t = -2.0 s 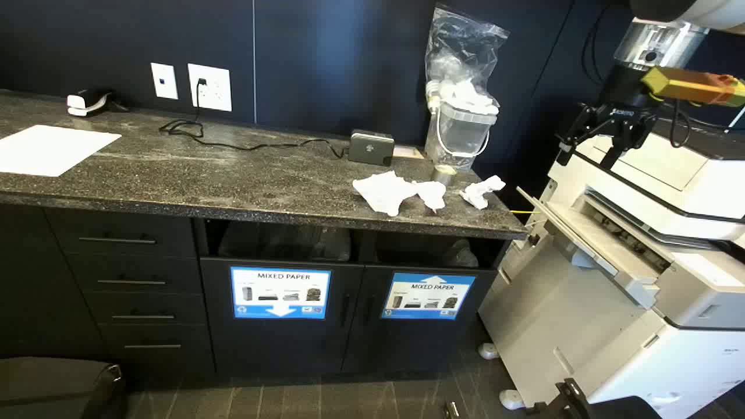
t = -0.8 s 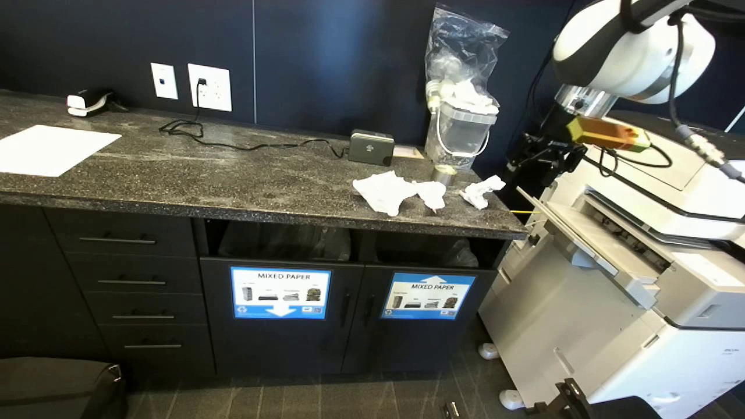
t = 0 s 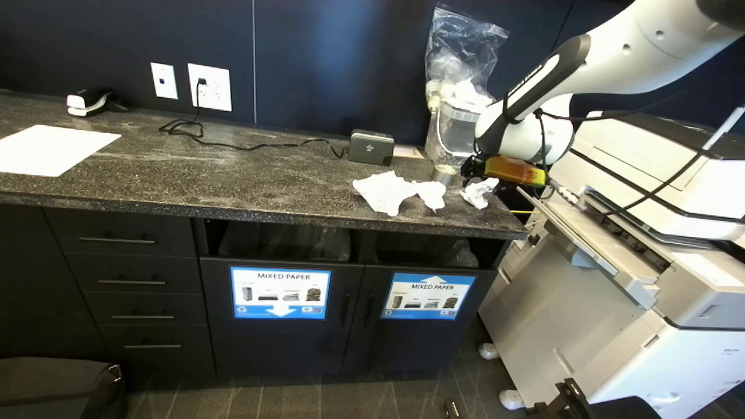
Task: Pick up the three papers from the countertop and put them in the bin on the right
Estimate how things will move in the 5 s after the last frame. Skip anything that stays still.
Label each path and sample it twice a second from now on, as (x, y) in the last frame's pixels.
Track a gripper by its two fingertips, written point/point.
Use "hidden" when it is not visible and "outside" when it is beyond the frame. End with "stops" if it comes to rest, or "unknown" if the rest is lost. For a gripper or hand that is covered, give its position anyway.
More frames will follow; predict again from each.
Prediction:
small crumpled white paper: (478, 192) (477, 192) (475, 192) (472, 192) (470, 191) (472, 197) (473, 202) (475, 214) (478, 239) (481, 264) (467, 281)
gripper: (494, 191)/(465, 185) (494, 189)/(467, 181) (491, 191)/(465, 183) (488, 193)/(463, 185) (482, 192)/(470, 188) (480, 195)/(476, 194) (479, 205)/(474, 204) (488, 217)/(483, 217) (500, 229)/(495, 229) (499, 259)/(496, 259) (476, 291)/(472, 291)

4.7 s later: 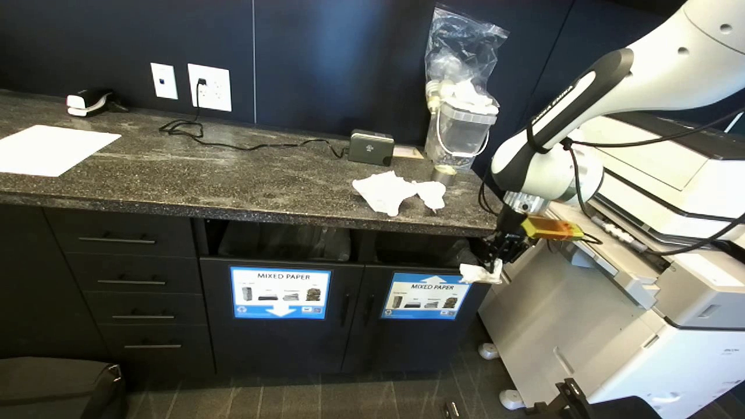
small crumpled white paper: (482, 272) (459, 285) (436, 299) (424, 286) (419, 262) (417, 250) (416, 249) (413, 246) (409, 245) hidden hidden
gripper: (492, 272)/(489, 272) (466, 296)/(463, 297) (443, 305)/(440, 306) (427, 293)/(424, 294) (423, 270)/(420, 270) (424, 252)/(421, 252) (424, 256)/(422, 256) (417, 249)/(415, 248) (417, 243)/(411, 242) (425, 248)/(406, 245) (430, 250)/(407, 247)

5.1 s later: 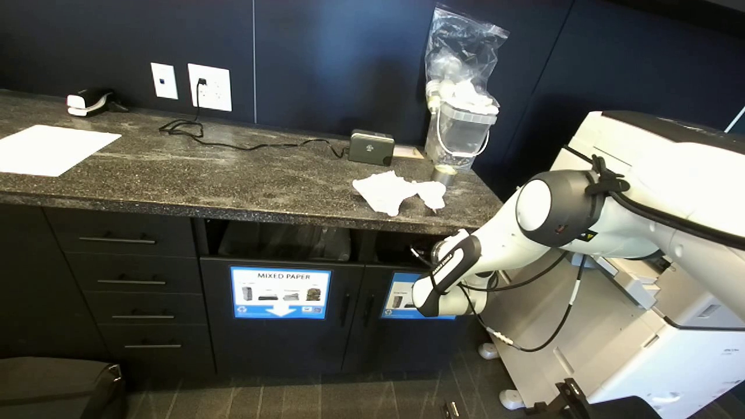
gripper: (431, 253)/(407, 250) (432, 254)/(409, 253) (439, 252)/(415, 251) (453, 260)/(430, 261) (466, 268)/(442, 271) (455, 227)/(430, 232) (454, 173)/(429, 178) (453, 176)/(428, 181) (453, 179)/(427, 183) (451, 189)/(425, 192) (449, 197)/(425, 199)

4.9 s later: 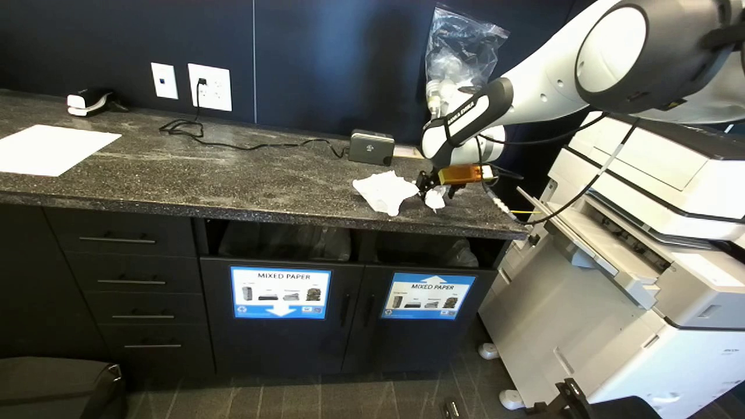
crumpled white paper: (432, 196) (435, 198) (440, 200) (454, 207) (472, 223) (477, 245) (473, 264) (456, 278) (443, 280) (432, 269) (422, 259)
gripper: (450, 196)/(424, 199) (442, 198)/(431, 199) (441, 201)/(438, 202) (456, 210)/(453, 210) (477, 231)/(473, 231) (481, 249)/(477, 249) (470, 268)/(466, 268) (451, 281)/(447, 282) (433, 287)/(430, 288) (420, 271)/(417, 271) (419, 257)/(416, 257)

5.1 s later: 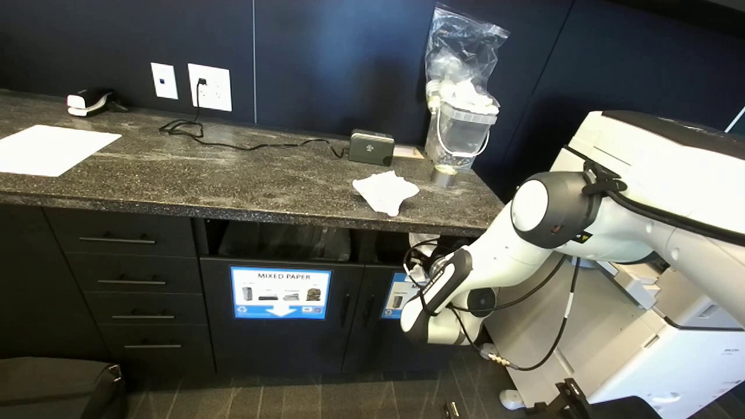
gripper: (419, 253)/(416, 253) (420, 237)/(417, 236) (423, 240)/(420, 239) (422, 244)/(419, 244) (421, 251)/(409, 249) (415, 257)/(391, 255) (419, 244)/(395, 240) (422, 246)/(398, 242) (424, 257)/(400, 255) (423, 257)/(399, 256) (428, 251)/(405, 253)

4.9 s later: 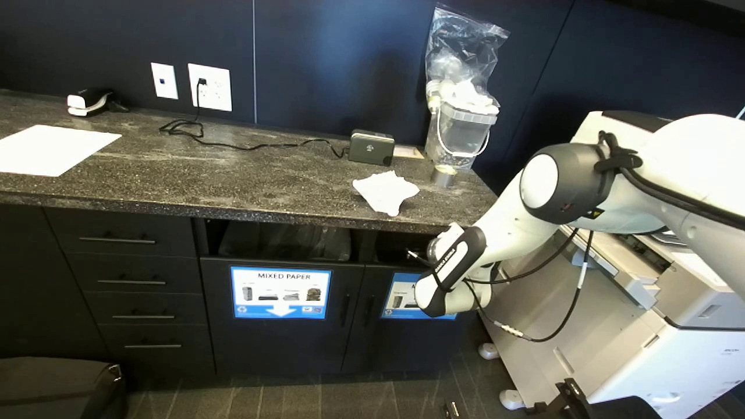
gripper: (423, 253)/(400, 254) (441, 252)/(417, 254) (449, 259)/(423, 263) (450, 220)/(424, 227) (442, 176)/(415, 179) (416, 176)/(389, 179) (390, 166)/(363, 170) (380, 168)/(357, 177) (385, 163)/(364, 175) (402, 167)/(383, 179) (412, 171)/(394, 182)

